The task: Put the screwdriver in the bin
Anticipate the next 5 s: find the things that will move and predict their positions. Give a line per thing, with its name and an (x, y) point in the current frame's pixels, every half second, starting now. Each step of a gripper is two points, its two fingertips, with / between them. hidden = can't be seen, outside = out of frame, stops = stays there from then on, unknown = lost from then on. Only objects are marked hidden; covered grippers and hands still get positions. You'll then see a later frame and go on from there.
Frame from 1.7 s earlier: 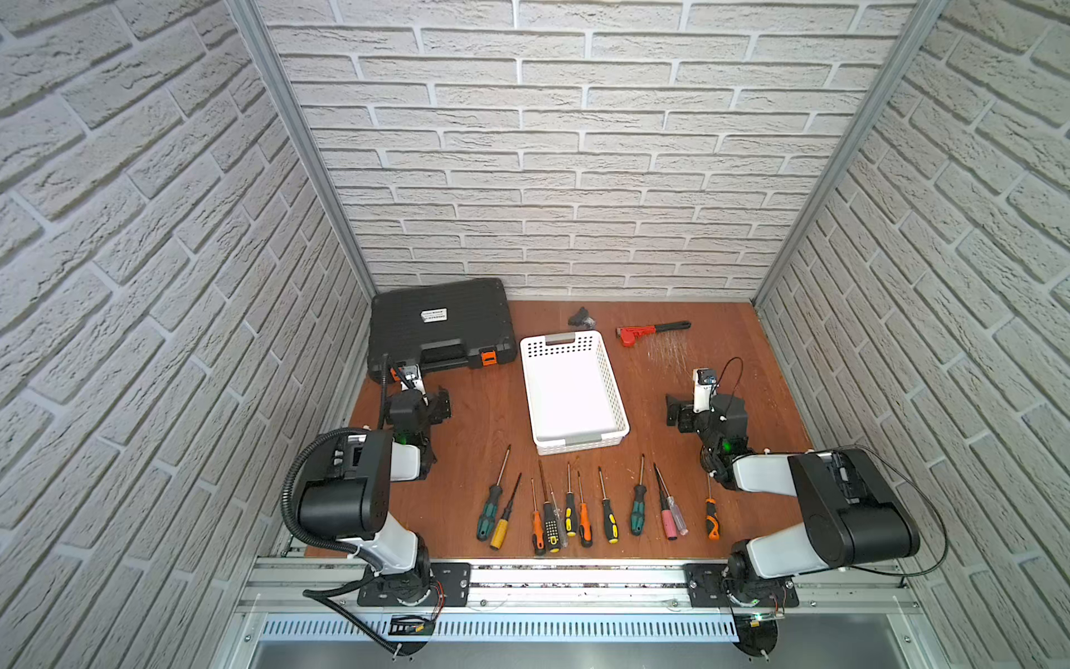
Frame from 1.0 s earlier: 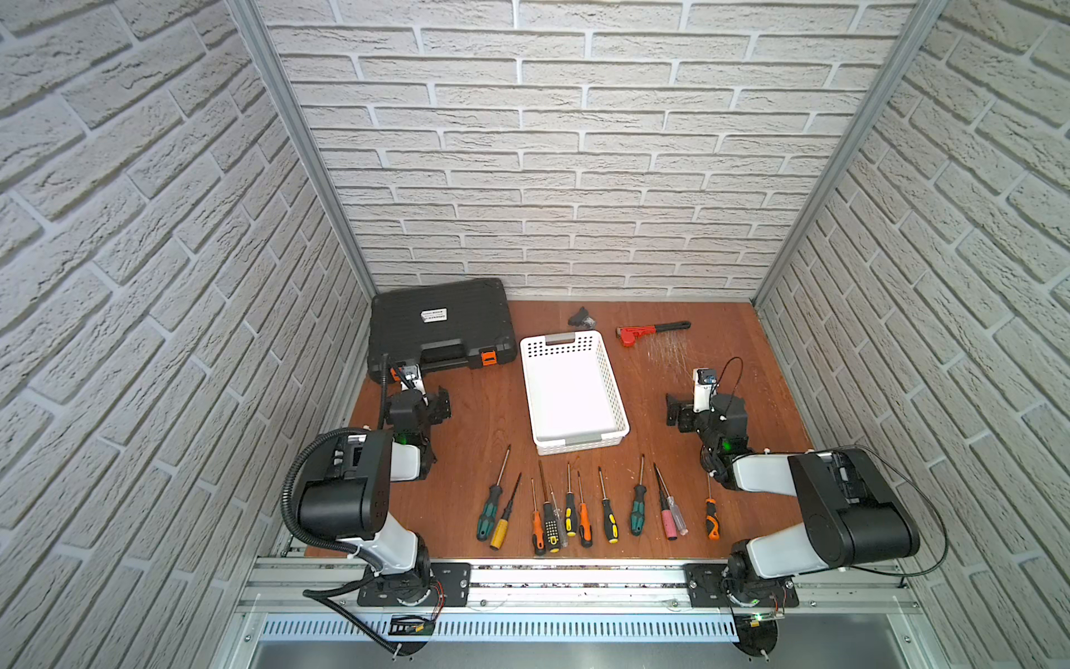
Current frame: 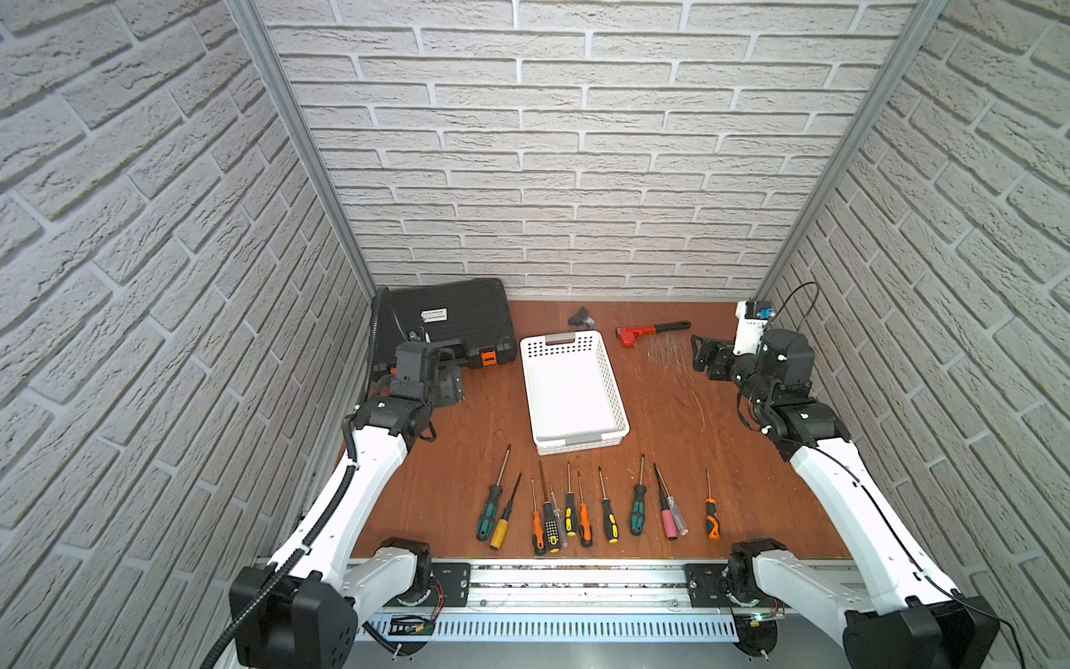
green and black screwdriver: (493, 497) (493, 497) (493, 497) (491, 496) hidden (560, 388) (559, 391) (555, 398) (553, 404) (561, 405) (573, 406)
robot's left gripper: (417, 388)/(454, 378) (466, 502)/(503, 496) (471, 519)/(498, 513) (479, 518)/(493, 515) (497, 443)/(511, 439) (550, 403)/(563, 399) (554, 407)/(567, 404) (546, 416)/(558, 413) (540, 420)/(555, 418) (539, 402)/(564, 399) (517, 406)/(545, 407)
robot's right gripper: (691, 335)/(729, 338) (650, 363)/(681, 362) (648, 364)/(678, 363) (647, 365)/(676, 364) (646, 366)/(674, 365) (634, 393)/(657, 391) (630, 420)/(653, 418) (617, 431)/(639, 427) (640, 440)/(664, 437) (667, 455)/(694, 457) (687, 478)/(726, 488)

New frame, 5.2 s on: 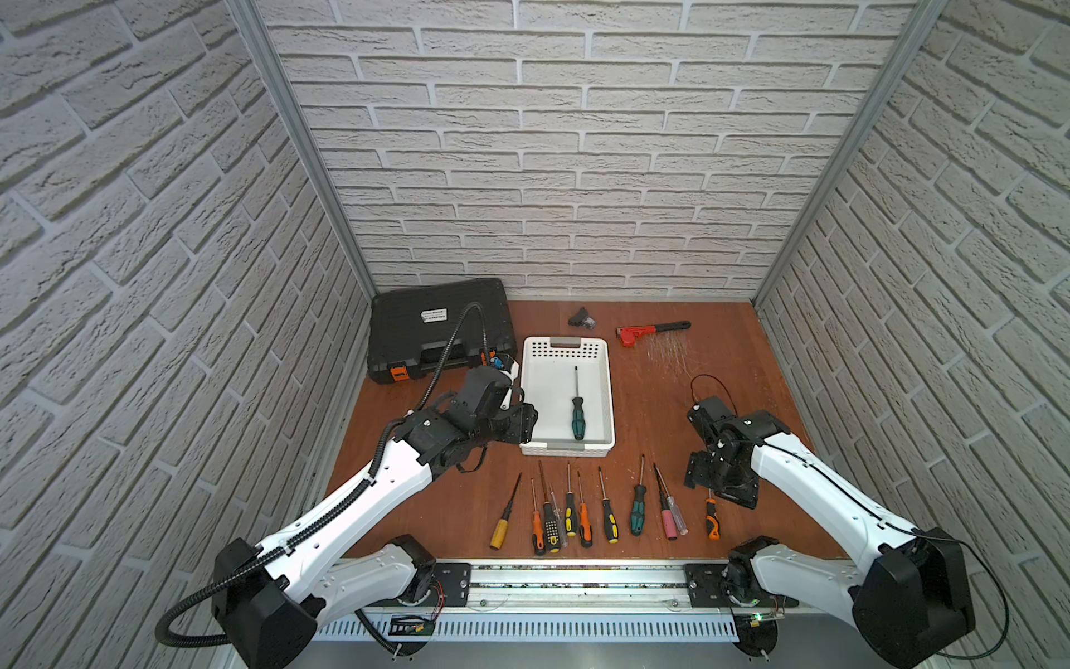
black and orange screwdriver: (711, 507) (710, 507) (706, 507) (699, 504) (696, 489) (655, 414) (603, 376) (582, 378) (582, 393) (583, 406) (579, 408)
robot's left gripper: (506, 413)/(535, 414) (493, 410)/(523, 410) (486, 409)/(516, 407) (483, 407)/(512, 404) (464, 400)/(494, 394) (459, 395)/(489, 387) (455, 412)/(485, 400) (447, 418)/(477, 406) (444, 432)/(474, 420) (445, 447)/(475, 434) (457, 462)/(483, 451)
robot's right gripper: (696, 484)/(735, 499) (690, 497)/(722, 512) (688, 504)/(714, 517) (691, 505)/(706, 512) (693, 502)/(700, 505) (667, 400)/(674, 403) (584, 375)/(590, 376) (576, 379)/(582, 380) (580, 398)/(586, 399) (581, 411)/(587, 411) (576, 403)/(588, 403)

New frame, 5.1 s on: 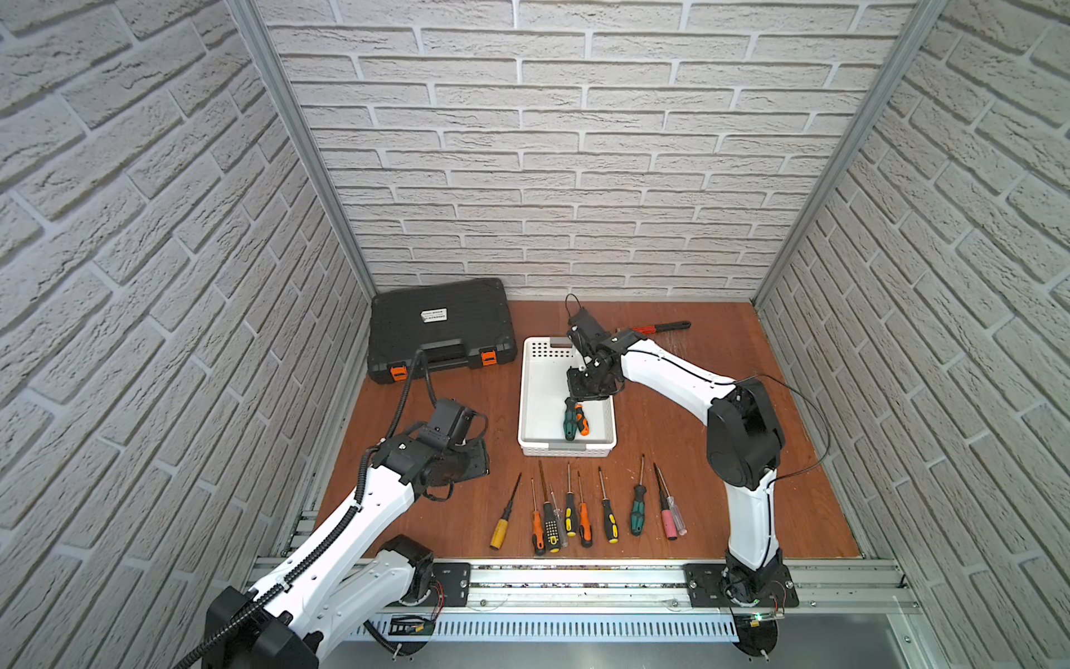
yellow-handled screwdriver: (505, 513) (505, 513) (505, 513) (517, 465) (529, 417) (552, 390) (559, 397) (561, 402) stops
robot's left gripper: (463, 470)/(488, 461) (487, 515)/(513, 514) (493, 525)/(516, 524) (495, 524)/(502, 523) (499, 441)/(507, 438) (553, 392)/(559, 391) (558, 404)/(564, 403) (558, 411)/(564, 410) (553, 412)/(569, 409) (549, 396)/(568, 394) (534, 408)/(554, 406)
robot's right gripper: (571, 393)/(583, 393) (567, 391)/(579, 389) (563, 395)/(575, 392) (559, 391)/(571, 389) (579, 380)/(590, 379) (622, 409)/(638, 406) (647, 451)/(664, 450) (649, 466)/(666, 468) (656, 475)/(674, 477) (672, 489)/(690, 490) (672, 499)/(686, 499)

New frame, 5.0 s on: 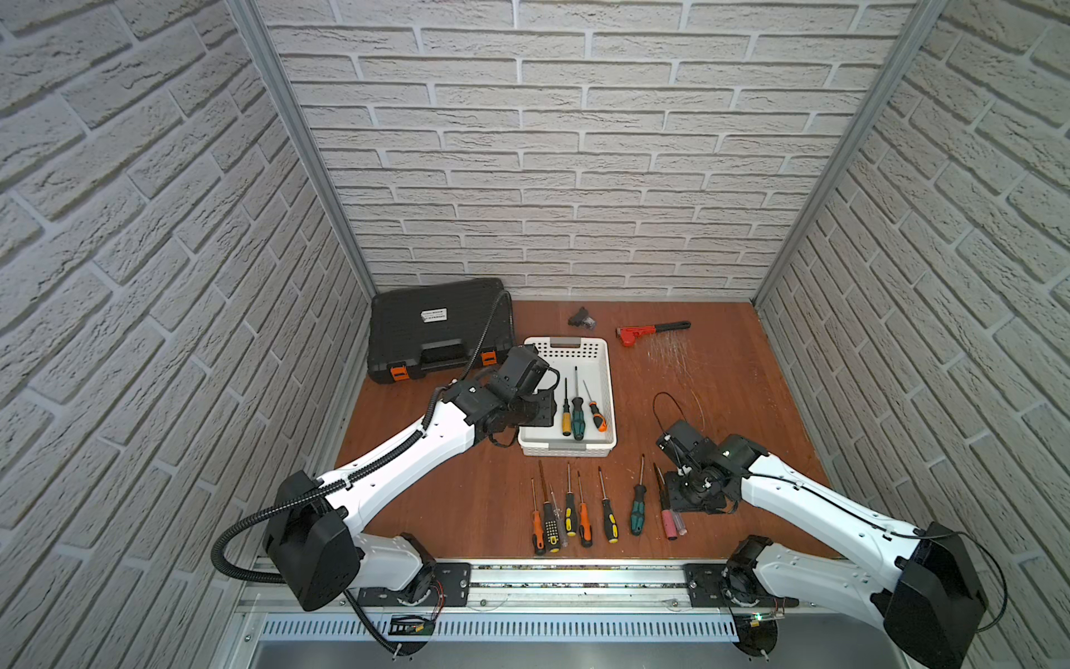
clear-handled screwdriver: (674, 507) (674, 507) (674, 507) (672, 507) (655, 442) (573, 386) (555, 405) (550, 411) stops
robot's left gripper: (535, 409)/(554, 407) (525, 408)/(544, 405) (521, 411)/(541, 407) (513, 406)/(532, 402) (506, 403)/(525, 397) (486, 415)/(506, 407) (479, 428)/(499, 419) (477, 430)/(499, 419) (483, 451)/(505, 443) (512, 521)/(535, 518) (524, 527)/(547, 523)
robot's right gripper: (672, 499)/(687, 499) (668, 502)/(682, 502) (669, 502)/(682, 502) (668, 500)/(674, 501) (649, 432)/(655, 432) (566, 391)/(571, 391) (543, 403)/(547, 404) (546, 407)/(551, 407) (544, 401)/(553, 402) (556, 386)/(565, 385) (571, 404)/(581, 402)

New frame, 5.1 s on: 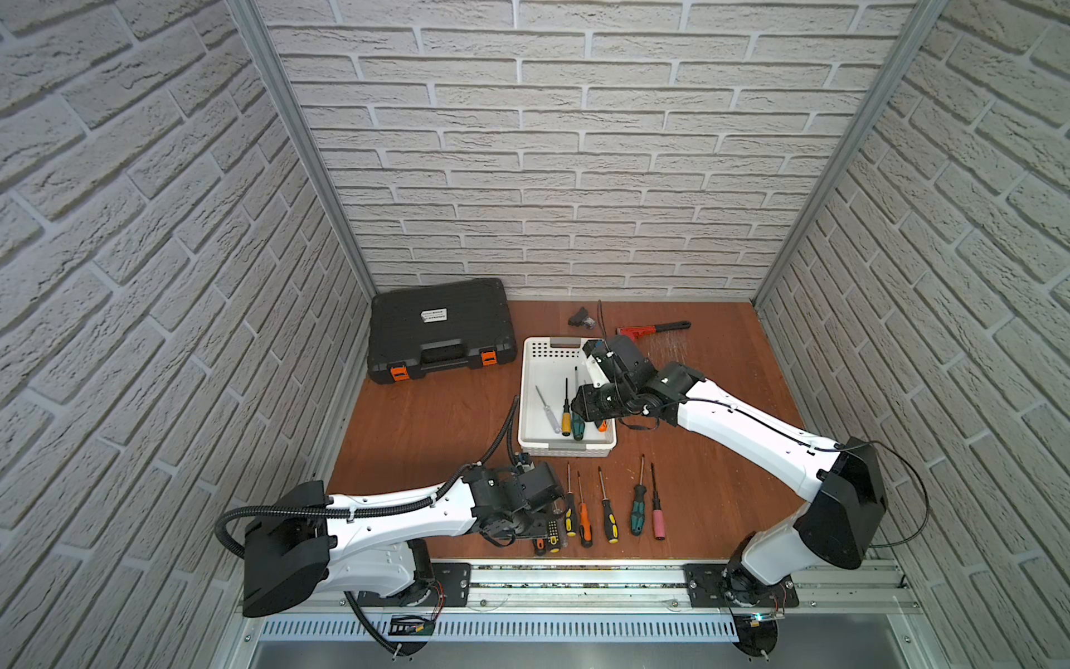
orange-handled screwdriver: (537, 520) (537, 520) (518, 489) (498, 458) (511, 409) (543, 403) stops
robot's left gripper: (524, 528)/(546, 524) (521, 534)/(542, 530) (523, 533)/(532, 531) (483, 515)/(493, 511) (516, 402)/(525, 399) (541, 412)/(549, 411) (542, 420)/(549, 419) (544, 416)/(552, 414) (540, 413)/(558, 410) (529, 397)/(552, 395) (511, 415)/(534, 410)
robot's right gripper: (571, 405)/(582, 404) (572, 408)/(582, 407) (570, 415)/(580, 414) (569, 405)/(578, 404) (597, 418)/(607, 416) (634, 441)/(646, 439) (638, 464)/(657, 461) (637, 469)/(656, 467) (642, 485)/(660, 485) (644, 497)/(665, 497) (648, 511)/(666, 512)

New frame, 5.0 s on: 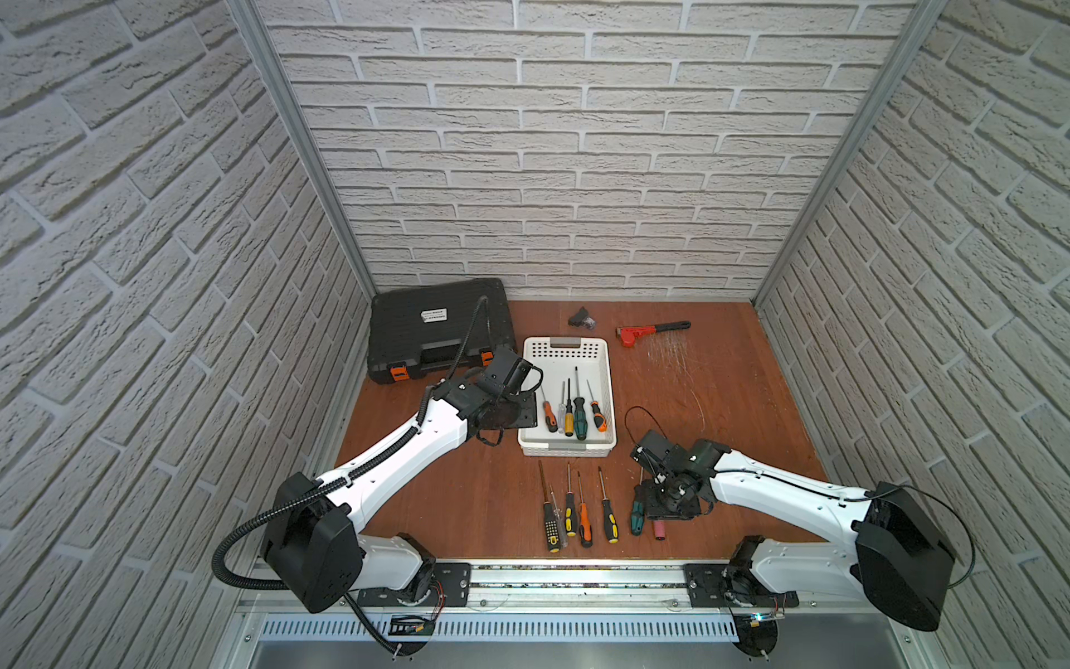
pink-handled screwdriver: (657, 503) (655, 485) (651, 451) (575, 402) (538, 404) (534, 405) stops
robot's left gripper: (511, 415)/(535, 411) (499, 416)/(522, 409) (493, 419)/(515, 409) (474, 434)/(498, 421) (461, 443)/(486, 429) (457, 445)/(481, 431) (451, 445)/(476, 430) (455, 437)/(480, 423) (493, 458)/(518, 453) (538, 524)/(563, 523) (537, 527)/(558, 524)
robot's right gripper: (647, 510)/(666, 510) (651, 515)/(660, 515) (647, 463)/(655, 463) (555, 406)/(562, 406) (529, 415)/(536, 415) (529, 412)/(536, 412) (529, 414)/(536, 415) (526, 407)/(538, 407) (560, 403)/(575, 400) (599, 436)/(615, 433) (601, 438)/(617, 435)

